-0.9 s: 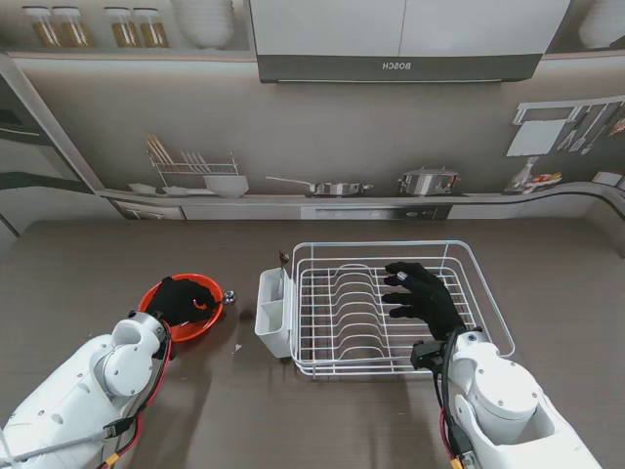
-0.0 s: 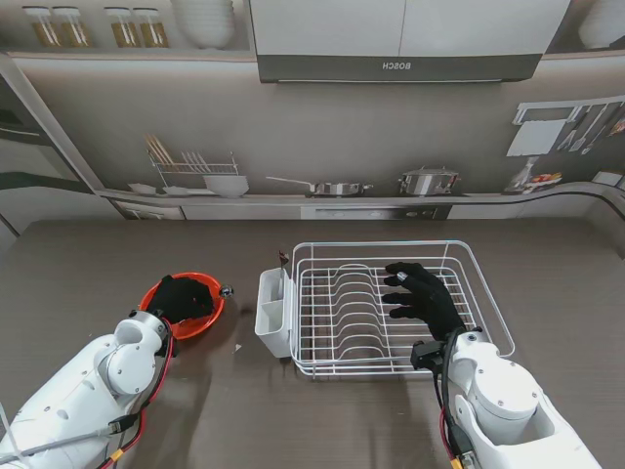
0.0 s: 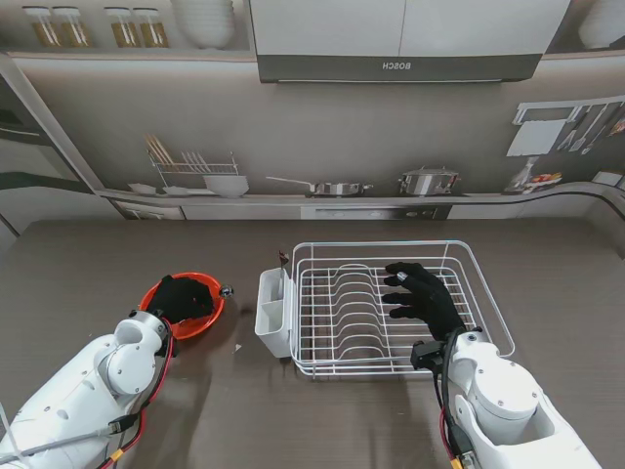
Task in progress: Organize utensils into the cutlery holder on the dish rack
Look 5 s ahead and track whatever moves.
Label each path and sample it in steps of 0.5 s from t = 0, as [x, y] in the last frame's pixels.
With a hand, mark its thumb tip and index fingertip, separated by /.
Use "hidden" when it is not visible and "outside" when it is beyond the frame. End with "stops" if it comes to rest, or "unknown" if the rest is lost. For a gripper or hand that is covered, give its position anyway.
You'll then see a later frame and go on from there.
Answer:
metal spoon: [203, 299] [203, 291] [202, 282] [203, 274] [232, 261] [261, 263] [274, 277] [276, 286] [278, 292] stops
left black-gloved robot hand: [211, 308]/[212, 300] [211, 300]/[210, 291] [210, 291]/[209, 283] [210, 282]/[208, 274] [240, 266]/[236, 258] [269, 264]/[263, 258] [282, 277]/[275, 270] [284, 288]/[277, 280] [285, 296]/[279, 288] stops

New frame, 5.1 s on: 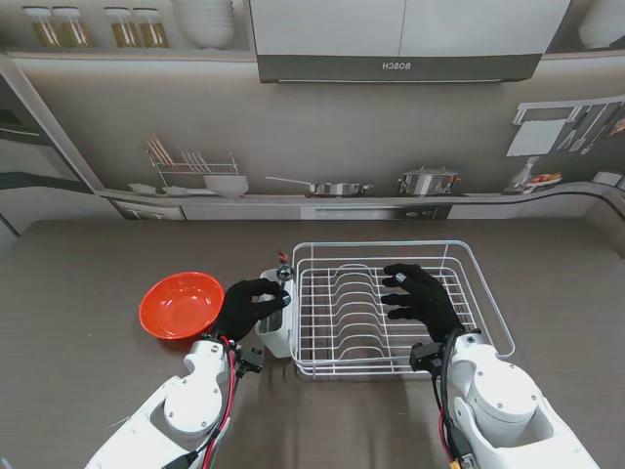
metal spoon: [278, 296] [280, 298] [277, 307] [277, 308] [276, 311] [274, 314] [271, 327] [263, 331] stops
left black-gloved robot hand: [287, 300]/[281, 290] [288, 302]/[283, 291] [288, 303]/[283, 292] [289, 302]/[284, 292] [290, 303]/[284, 293] [288, 302]/[282, 294] [282, 300]/[285, 284] [276, 294]/[279, 278] [274, 297]/[275, 273] [273, 300]/[271, 269] [272, 303]/[270, 268]

